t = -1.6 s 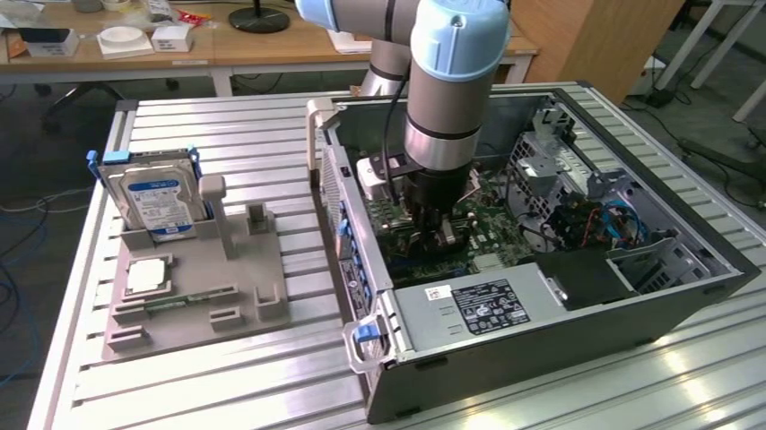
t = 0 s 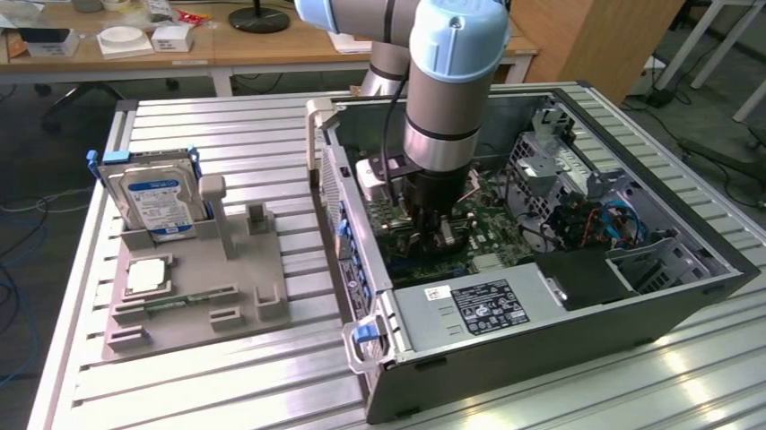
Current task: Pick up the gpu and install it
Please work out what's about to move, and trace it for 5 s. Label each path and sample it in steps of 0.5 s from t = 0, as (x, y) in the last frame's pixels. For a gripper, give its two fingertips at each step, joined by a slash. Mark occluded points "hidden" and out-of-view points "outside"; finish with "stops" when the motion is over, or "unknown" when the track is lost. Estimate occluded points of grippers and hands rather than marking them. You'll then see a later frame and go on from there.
gripper: (418, 244)/(423, 254) (418, 244)/(422, 254) (418, 241)/(423, 253) (421, 223)/(429, 241) (422, 218)/(431, 236) (424, 221)/(429, 233) (426, 226)/(427, 228) stops

